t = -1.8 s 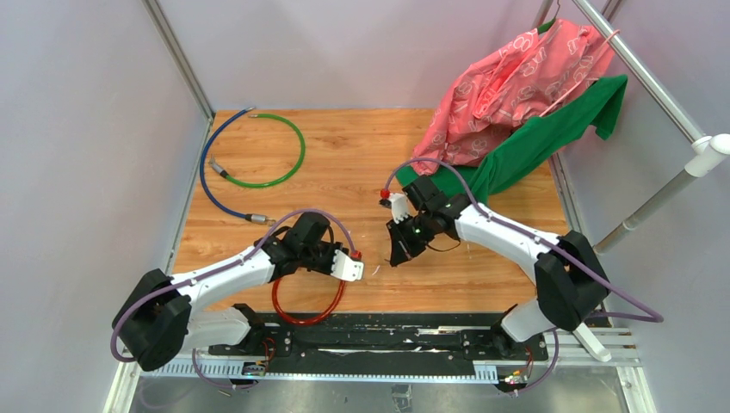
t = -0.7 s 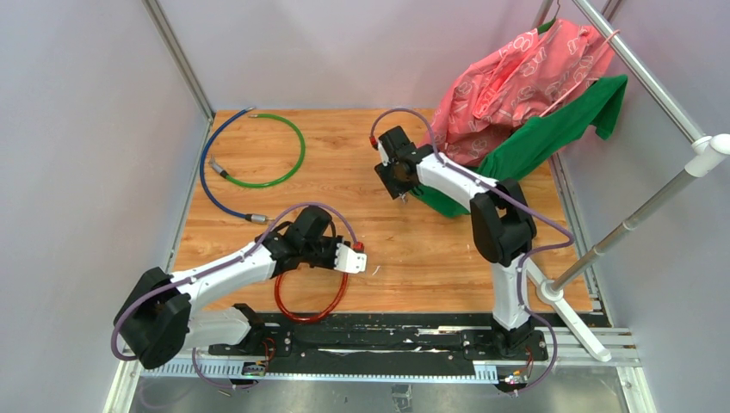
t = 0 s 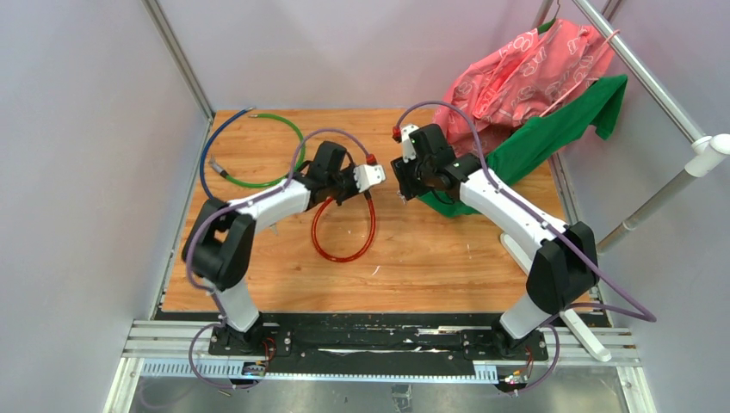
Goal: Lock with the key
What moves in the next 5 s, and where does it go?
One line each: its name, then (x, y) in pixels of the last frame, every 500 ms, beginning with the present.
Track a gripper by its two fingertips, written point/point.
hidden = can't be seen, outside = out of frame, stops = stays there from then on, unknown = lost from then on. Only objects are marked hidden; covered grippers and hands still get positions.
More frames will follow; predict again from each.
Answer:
red cable lock: (343, 227) (349, 196) stops
blue cable lock: (227, 170) (227, 170) (227, 170) (227, 170) (227, 170) (231, 185) (235, 207) (237, 219) (243, 220) (247, 222) (272, 220)
green cable lock: (263, 152) (263, 152) (263, 152) (263, 152) (263, 152) (266, 153) (271, 158) (277, 169) (281, 171) (280, 175) (280, 190)
small silver keys of blue lock: (273, 226) hidden (273, 226) (273, 226) (273, 226) (274, 248) (272, 283) (268, 305) (277, 306) (285, 299) (318, 272)
robot's left gripper: (355, 186)/(356, 191) (349, 148)/(362, 174) (281, 136)/(302, 157) (194, 178)/(225, 177) (198, 200)/(222, 190) (214, 195)/(215, 195) (221, 221)/(222, 220) (225, 224)/(226, 223) (230, 221)/(231, 220) (230, 221)/(232, 221) (206, 162)/(235, 172)
robot's right gripper: (403, 190)/(417, 183) (409, 185)/(423, 178) (403, 191)/(416, 183) (391, 203)/(403, 196) (391, 208)/(405, 201) (405, 205)/(420, 199) (393, 215)/(406, 207) (317, 253)/(325, 243) (241, 267)/(250, 251) (247, 277)/(247, 276) (271, 247)/(272, 245)

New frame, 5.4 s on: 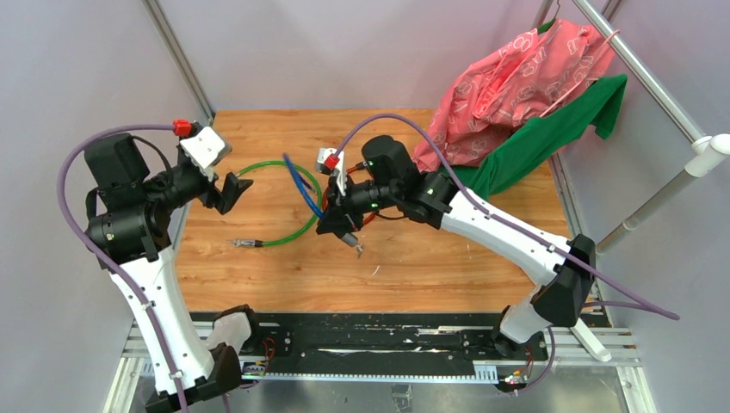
blue cable lock: (318, 203) (337, 203) (351, 206) (355, 213) (354, 223) (357, 230) (355, 235) stops
small silver keys of blue lock: (359, 251) (385, 247) hidden hidden (408, 262) (427, 248) hidden hidden hidden hidden hidden
robot's left gripper: (228, 149)/(254, 178) (271, 167)/(285, 210) (298, 175)/(304, 219) (311, 154)/(316, 197) (327, 188)/(327, 193) (324, 220)/(324, 222) (321, 238)/(322, 239) (317, 238)/(318, 240) (317, 237)/(318, 239) (316, 236)/(317, 238) (308, 216)/(319, 249)
robot's right gripper: (317, 229)/(317, 226) (346, 231)/(346, 228) (361, 246)/(360, 243) (361, 255)/(360, 252) (362, 258)/(361, 255) (373, 233)/(379, 208) (401, 197)/(422, 174) (387, 243)/(400, 220) (392, 236)/(402, 213) (387, 238)/(391, 228) (389, 240)/(393, 234)

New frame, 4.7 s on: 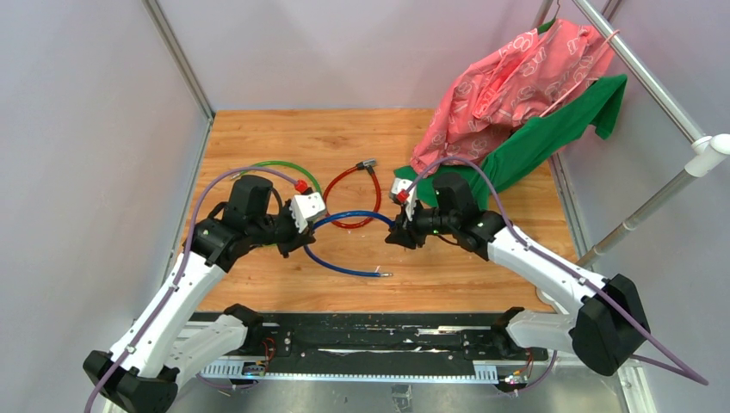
blue cable lock: (351, 242) (357, 237) (363, 232) (364, 232) (365, 233) (367, 227) (369, 221) (373, 224) (376, 233) (377, 248) (377, 248)
small silver keys of blue lock: hidden hidden (411, 256) (411, 258) (411, 261) (413, 254) (416, 246) (425, 247) (434, 256) (428, 269) hidden
robot's left gripper: (315, 236)/(316, 239) (308, 204)/(318, 240) (345, 267)/(330, 298) (358, 256)/(344, 273) (357, 266)/(349, 277) (353, 275)/(352, 276) (365, 270)/(365, 271) (367, 263)/(367, 264) (369, 274)/(369, 275) (369, 291)/(369, 291) (372, 290)/(372, 291)
robot's right gripper: (386, 238)/(389, 231) (393, 242)/(398, 237) (394, 243)/(399, 240) (392, 243)/(397, 240) (392, 247)/(397, 244) (395, 246)/(401, 243) (398, 234)/(403, 231) (408, 225)/(413, 220) (415, 233)/(421, 229) (411, 264)/(418, 262) (407, 263)/(428, 255)

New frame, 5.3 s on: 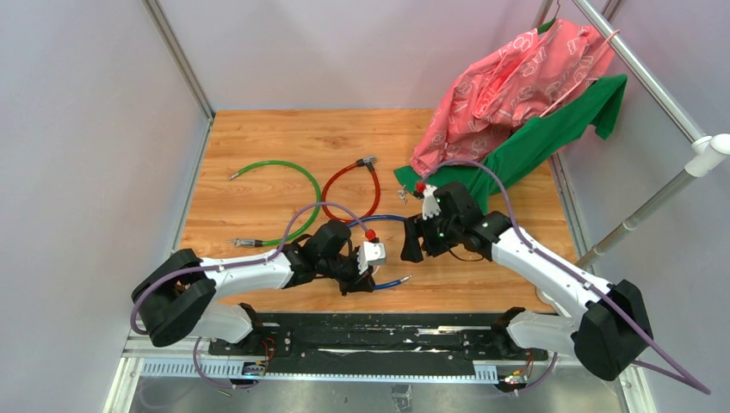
blue cable lock: (376, 248) (376, 248) (376, 248) (375, 248) (378, 242) (381, 236) stops
robot's left gripper: (374, 288)/(374, 289) (374, 287)/(375, 288) (374, 287)/(374, 288) (373, 274)/(376, 292) (382, 267)/(385, 284) (390, 273)/(390, 274) (400, 263)/(400, 264) (401, 262)/(402, 262) (401, 260)/(402, 261) (384, 190)/(396, 207) (380, 191)/(391, 208)
robot's right gripper: (403, 257)/(421, 249) (395, 279)/(407, 275) (394, 281)/(401, 279) (396, 280)/(397, 280) (396, 273)/(397, 273) (395, 259)/(405, 256) (402, 257)/(413, 252) (400, 252)/(408, 249) (400, 246)/(400, 246) (414, 255)/(414, 255) (413, 259)/(414, 259)

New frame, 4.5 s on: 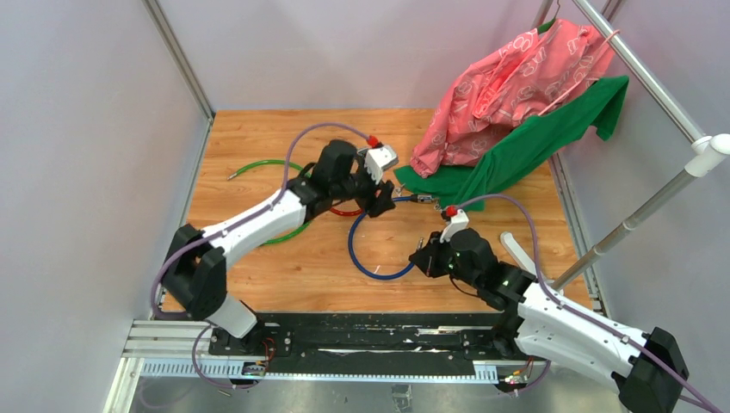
blue cable lock: (383, 236) (386, 236) (387, 241) (377, 267) (376, 276) (373, 273) (372, 272) (372, 272) (370, 261) (366, 243) (365, 236)
small silver keys of red lock: (400, 191) hidden hidden (392, 203) (392, 203) (392, 203) (392, 203) (392, 203) (392, 203) (392, 203) hidden
small silver keys of blue lock: (437, 205) (436, 202) (430, 202) (406, 221) hidden (371, 218) (371, 218) (372, 218) (379, 212) (390, 202) (394, 199)
robot's left gripper: (384, 189)/(396, 206) (379, 192)/(391, 208) (384, 198)/(387, 202) (355, 235)/(356, 237) (349, 231)/(359, 249) (349, 215)/(362, 230) (347, 210)/(358, 219) (348, 220)/(356, 226) (352, 223)/(354, 225) (358, 193)/(360, 196) (376, 199)/(377, 203)
robot's right gripper: (414, 255)/(414, 255) (413, 259)/(414, 259) (418, 260)/(418, 259) (419, 268)/(419, 267) (420, 272)/(420, 272) (418, 270)/(419, 270) (418, 270)/(418, 270) (418, 270)/(418, 270) (417, 267)/(417, 266) (403, 245)/(403, 245) (385, 240)/(386, 239)

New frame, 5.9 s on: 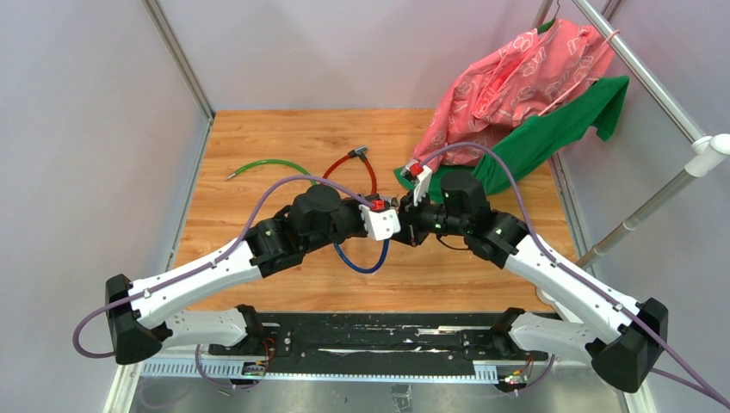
blue cable lock: (364, 235) (365, 235) (368, 236) (373, 229) (376, 221) (377, 223) (378, 224) (379, 226) (379, 230) (375, 233) (372, 236)
robot's left gripper: (380, 202)/(381, 206) (380, 202)/(381, 206) (386, 206)/(387, 209) (391, 204)/(391, 207) (389, 199)/(389, 202) (395, 207)/(395, 211) (399, 220)/(399, 221) (391, 233)/(391, 233) (377, 200)/(377, 228) (386, 212)/(377, 244) (389, 218)/(385, 235)
robot's right gripper: (383, 230)/(384, 229) (383, 229)/(383, 228) (387, 227)/(387, 227) (392, 225)/(392, 224) (392, 216)/(393, 215) (396, 224)/(401, 220) (393, 230)/(405, 219) (406, 229)/(408, 228) (406, 230)/(408, 228) (401, 235)/(402, 234) (397, 238)/(398, 236)

